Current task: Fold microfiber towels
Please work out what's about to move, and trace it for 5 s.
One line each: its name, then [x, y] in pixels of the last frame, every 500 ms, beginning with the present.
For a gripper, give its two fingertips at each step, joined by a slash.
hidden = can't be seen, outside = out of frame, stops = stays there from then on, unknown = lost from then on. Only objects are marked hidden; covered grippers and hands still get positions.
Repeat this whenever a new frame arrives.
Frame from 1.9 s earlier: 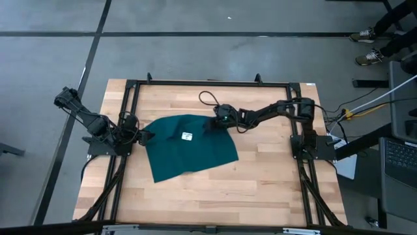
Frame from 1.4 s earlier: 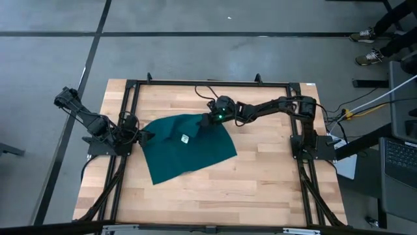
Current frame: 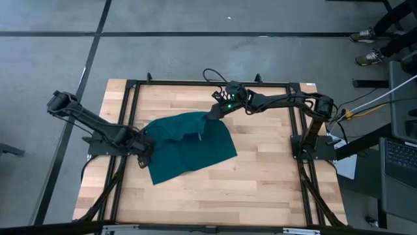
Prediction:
robot's left gripper: [145, 150]/[148, 156] [142, 144]/[145, 150] [143, 142]/[145, 150] [141, 144]/[143, 152] [138, 146]/[139, 147] [140, 146]/[143, 152] [142, 141]/[145, 148] [140, 144]/[141, 145] [143, 142]/[143, 142] stops

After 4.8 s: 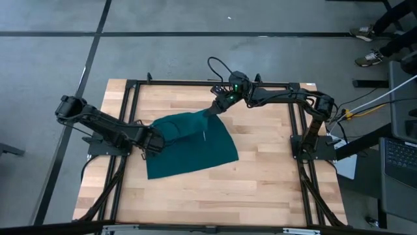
teal microfiber towel: [190, 144] [190, 144] [190, 144] [191, 145] [193, 148] [194, 149] [195, 155] [194, 156] stops
robot's left gripper: [144, 139]/[144, 140] [144, 137]/[146, 141] [143, 139]/[143, 140] [149, 139]/[149, 139] [149, 137]/[149, 137] [153, 146]/[153, 146] [152, 166]/[152, 166] [151, 169]/[151, 169] [156, 169]/[156, 169] [153, 179]/[155, 184] [166, 153]/[169, 157]
robot's right gripper: [203, 115]/[203, 115] [204, 115]/[204, 115] [204, 116]/[204, 116] [208, 113]/[208, 113] [215, 123]/[215, 123] [217, 117]/[216, 117] [218, 118]/[218, 120] [238, 140]/[243, 141] [238, 136]/[242, 136] [237, 133]/[240, 133] [235, 143]/[238, 140]

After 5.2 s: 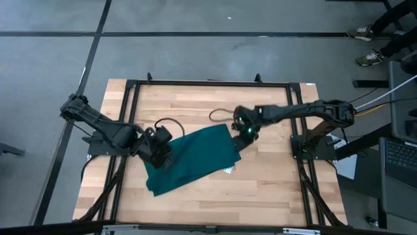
teal microfiber towel: [192, 159] [192, 159] [192, 159] [192, 159] [192, 159] [192, 159] [192, 159] [192, 160] [193, 159] [198, 159] [200, 160]
robot's left gripper: [171, 147]/[174, 151] [168, 148]/[171, 152] [167, 152]/[169, 156] [171, 157]/[173, 161] stops
robot's right gripper: [235, 154]/[238, 152] [233, 166]/[237, 165] [231, 162]/[235, 162] [232, 162]/[235, 162] [231, 163]/[234, 162] [232, 165]/[236, 164] [233, 163]/[233, 163] [232, 165]/[232, 165] [239, 158]/[239, 158] [248, 160]/[248, 160] [237, 160]/[240, 160]

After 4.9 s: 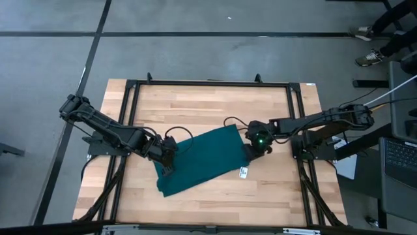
robot's left gripper: [171, 157]/[173, 162] [167, 164]/[169, 167] [159, 177]/[163, 178] [155, 184]/[160, 186] [162, 186]/[167, 188] [165, 187]/[166, 188] [170, 192]/[170, 192] [174, 198]/[174, 198] [174, 202]/[176, 203] [175, 181]/[177, 182] [167, 157]/[170, 158]
robot's right gripper: [245, 162]/[248, 161] [223, 149]/[225, 149] [224, 148]/[225, 147] [225, 149]/[227, 148] [225, 149]/[226, 149] [225, 149]/[226, 149] [225, 148]/[225, 148] [225, 148]/[225, 148] [227, 152]/[228, 152] [221, 148]/[222, 148] [206, 158]/[206, 158]

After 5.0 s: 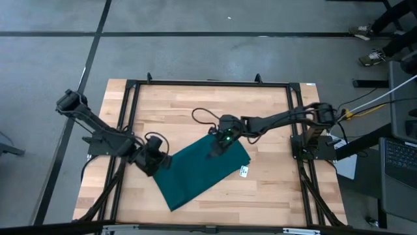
robot's left gripper: [167, 157]/[170, 158] [172, 157]/[173, 157] [171, 160]/[172, 160] [170, 162]/[170, 162] [170, 162]/[170, 162] [171, 162]/[171, 162] [182, 155]/[183, 155] [196, 171]/[197, 172] [198, 186]/[198, 186] [196, 193]/[196, 193] [195, 194]/[195, 194]
robot's right gripper: [206, 158]/[206, 158] [207, 148]/[207, 148] [228, 154]/[228, 154] [243, 151]/[243, 151] [251, 128]/[251, 128] [233, 137]/[233, 137] [225, 153]/[225, 153] [224, 141]/[224, 141] [227, 138]/[227, 138] [229, 131]/[229, 131] [225, 122]/[225, 122]

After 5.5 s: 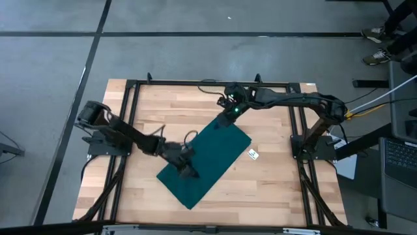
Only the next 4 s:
teal microfiber towel: [204, 161] [204, 161] [204, 161] [204, 161] [204, 161] [209, 157] [208, 137] stops
robot's left gripper: [199, 176]/[200, 177] [196, 137]/[197, 139] [203, 106]/[204, 108] [204, 111]/[205, 113] [199, 100]/[199, 102] [198, 93]/[198, 94] [200, 92]/[200, 92] [189, 105]/[189, 106] [189, 100]/[190, 102]
robot's right gripper: [214, 129]/[216, 128] [229, 146]/[232, 144] [232, 144]/[237, 143] [224, 137]/[228, 138] [210, 157]/[210, 157] [218, 151]/[218, 151] [212, 132]/[212, 132] [206, 141]/[207, 141] [214, 155]/[215, 155]

